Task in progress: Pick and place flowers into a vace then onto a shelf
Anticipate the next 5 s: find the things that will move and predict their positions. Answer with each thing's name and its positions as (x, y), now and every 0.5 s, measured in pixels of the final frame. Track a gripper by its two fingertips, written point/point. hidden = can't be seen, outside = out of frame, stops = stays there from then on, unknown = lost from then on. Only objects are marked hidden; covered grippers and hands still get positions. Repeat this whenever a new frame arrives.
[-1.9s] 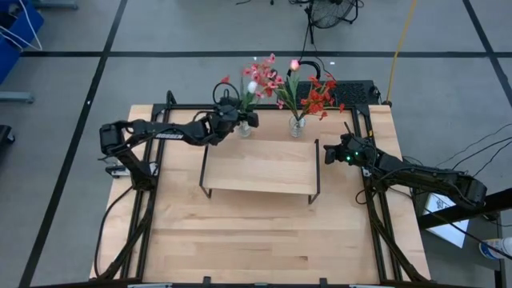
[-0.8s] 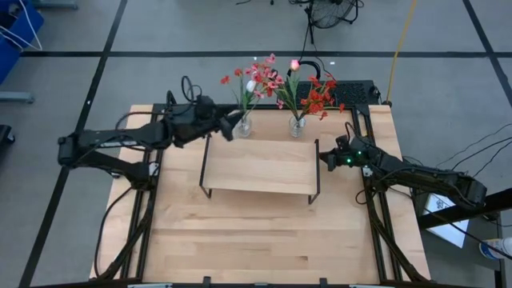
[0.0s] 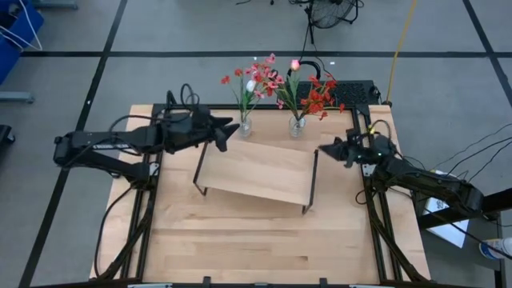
robot's left gripper: (233, 118)/(239, 124) (234, 98)/(240, 102) (233, 92)/(238, 97) (232, 96)/(238, 100) (231, 95)/(237, 100) (231, 97)/(237, 101) stops
robot's right gripper: (319, 148)/(318, 148) (344, 111)/(343, 111) (364, 102)/(364, 102) (335, 114)/(335, 114) (324, 137)/(326, 136) (318, 131)/(325, 125) (317, 127)/(324, 125) (313, 127)/(317, 122) (307, 125)/(309, 119) (301, 125)/(304, 118) (300, 123)/(303, 117)

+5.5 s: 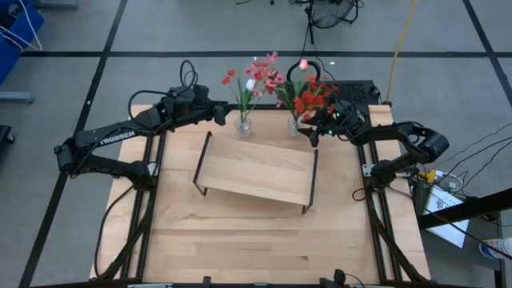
clear glass vase: (296, 126) (296, 126) (296, 126) (296, 126) (295, 126) (296, 124) (301, 119) (305, 114) (306, 108) stops
pink blossom sprig: (271, 82) (271, 82) (270, 82) (270, 81) (269, 80) (271, 79) (276, 76) (283, 70) (284, 65) stops
orange-red blossom sprig: (311, 102) (312, 102) (313, 101) (313, 100) (312, 98) (316, 97) (322, 94) (330, 91) (335, 87) (340, 82) (337, 82)
pink tulip: (299, 90) (295, 90) (292, 90) (291, 89) (290, 89) (294, 87) (298, 81) (304, 75) (319, 71) (337, 68) (335, 70)
red poppy sprig: (243, 90) (243, 90) (243, 90) (243, 90) (242, 90) (243, 91) (246, 91) (250, 92) (253, 94) stops
robot's right gripper: (297, 127)/(300, 120) (299, 125)/(304, 115) (296, 124)/(301, 114) (292, 123)/(297, 113) (290, 122)/(295, 114) (292, 118)/(295, 114) (298, 112)/(301, 108) (303, 108)/(306, 103) (307, 102)/(311, 98) (308, 94)/(312, 90) (307, 95)/(310, 90)

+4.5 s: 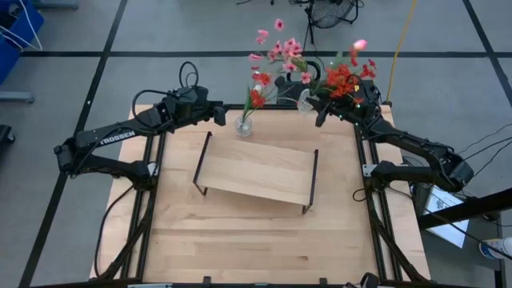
clear glass vase: (306, 102) (306, 105) (306, 107) (304, 109) (310, 101) (313, 94) (314, 90) (310, 99) (306, 97) (297, 90) (289, 83)
pink blossom sprig: (285, 59) (285, 62) (285, 62) (286, 59) (291, 57) (297, 62) (304, 58) (299, 69) (303, 67) (291, 64) (278, 61)
orange-red blossom sprig: (340, 82) (337, 82) (336, 82) (334, 82) (338, 82) (345, 82) (353, 81) (346, 82) (344, 79) (331, 68) (318, 57)
pink tulip: (337, 68) (335, 70) (334, 73) (333, 74) (341, 71) (354, 76) (359, 73) (350, 76) (346, 73) (333, 64) (320, 54)
white tulip: (251, 103) (251, 103) (251, 103) (250, 103) (251, 104) (256, 108) (262, 110) (266, 115) stops
red poppy sprig: (257, 96) (256, 96) (257, 94) (258, 92) (261, 95) (269, 103) (273, 106) stops
robot's right gripper: (308, 94)/(312, 90) (307, 95)/(310, 90) (309, 95)/(313, 91) (305, 101)/(308, 96) (311, 92)/(315, 88) (316, 86)/(320, 83) (320, 83)/(325, 79) (313, 91)/(317, 87) (310, 88)/(313, 84) (299, 86)/(302, 82) (287, 73)/(290, 69)

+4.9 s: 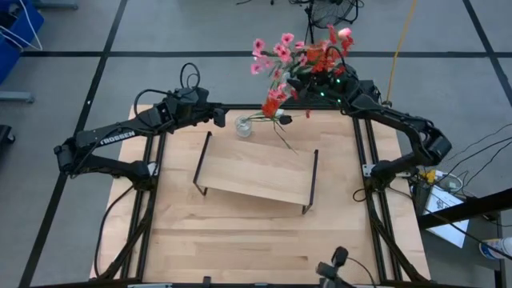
pink blossom sprig: (278, 62) (275, 60) (273, 58) (271, 58) (271, 58) (268, 59) (267, 59) (262, 57) (290, 61) (284, 58) (282, 59)
orange-red blossom sprig: (318, 58) (315, 55) (313, 53) (312, 53) (311, 53) (309, 55) (308, 55) (310, 54) stops
pink tulip: (322, 54) (316, 51) (312, 50) stops
robot's left gripper: (222, 104)/(229, 107) (230, 103)/(236, 107) (236, 94)/(240, 98) (254, 98)/(257, 101) (256, 94)/(261, 102) (268, 94)/(274, 103) (269, 92)/(274, 97) (264, 93)/(266, 95) (259, 94)/(263, 95) (260, 98)/(263, 100) (266, 105)/(270, 112)
robot's right gripper: (289, 76)/(293, 72) (282, 74)/(285, 69) (282, 76)/(285, 72) (282, 76)/(285, 73) (282, 77)/(286, 73) (280, 79)/(283, 76) (280, 80)/(283, 76) (280, 78)/(284, 74) (284, 71)/(287, 68) stops

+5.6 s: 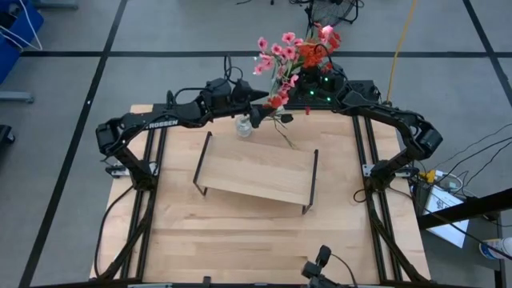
clear glass vase: (279, 83) (277, 84) (277, 84) (279, 81) (284, 77) (288, 75) (290, 74) (291, 74) (294, 74) (300, 73) (306, 71)
pink blossom sprig: (280, 61) (280, 60) (278, 58) (286, 56) (306, 50) (300, 47) (304, 45) (308, 47) (311, 45) (320, 43) (328, 40)
orange-red blossom sprig: (310, 54) (309, 55) (310, 54) (314, 51) (323, 47) (326, 43) (328, 42) (329, 41) (334, 40) (345, 39) (355, 37)
pink tulip: (307, 53) (304, 54) (305, 54) (310, 52) (318, 48) (322, 46) (324, 46) (324, 46) (329, 44) (339, 42) (348, 39)
white tulip: (264, 114) (264, 115) (264, 114) (265, 110) (264, 107) (262, 103) stops
red poppy sprig: (276, 110) (276, 110) (275, 107) (276, 106) (277, 104) (275, 100) (272, 98) (274, 97) (278, 98) stops
robot's left gripper: (268, 94)/(276, 107) (274, 99)/(280, 110) (274, 97)/(276, 100) (270, 101)/(270, 102) (260, 97)/(261, 97) (252, 99)/(253, 100) (248, 94)/(249, 95) (245, 88)/(251, 92) (240, 85)/(253, 94) (234, 75)/(251, 85) (228, 80)/(245, 89)
robot's right gripper: (279, 77)/(282, 73) (276, 79)/(279, 76) (276, 78)/(279, 75) (280, 73)/(283, 69) (286, 66)/(290, 63) (291, 62)/(295, 60) (292, 62)/(296, 59) (293, 62)/(297, 60) (299, 60)/(303, 57) (305, 60)/(309, 57) (310, 59)/(314, 56)

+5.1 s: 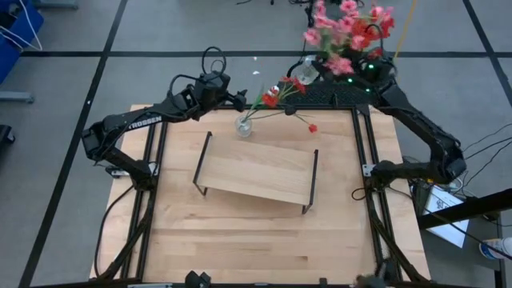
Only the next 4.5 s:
clear glass vase: (307, 71) (304, 105) (297, 141) (296, 151) (295, 161) (295, 163) stops
pink blossom sprig: (330, 40) (355, 54) (314, 119) (301, 133) (287, 147) (294, 152) (312, 160) (325, 169) (311, 176) (303, 180)
orange-red blossom sprig: (358, 37) (352, 53) (329, 96) (328, 113) (328, 131) (331, 134) (328, 134) (323, 134) (319, 135) (317, 136)
pink tulip: (350, 38) (326, 58) (293, 90) (295, 100) (296, 110) (304, 115) (307, 117) (304, 119) (285, 122) (274, 124)
robot's right gripper: (314, 59)/(318, 56) (309, 94)/(310, 89) (295, 130)/(297, 124) (294, 152)/(296, 146) (296, 157)/(299, 151) (295, 159)/(298, 152) (298, 159)/(301, 150) (297, 160)/(300, 150) (299, 166)/(300, 156) (310, 164)/(311, 155)

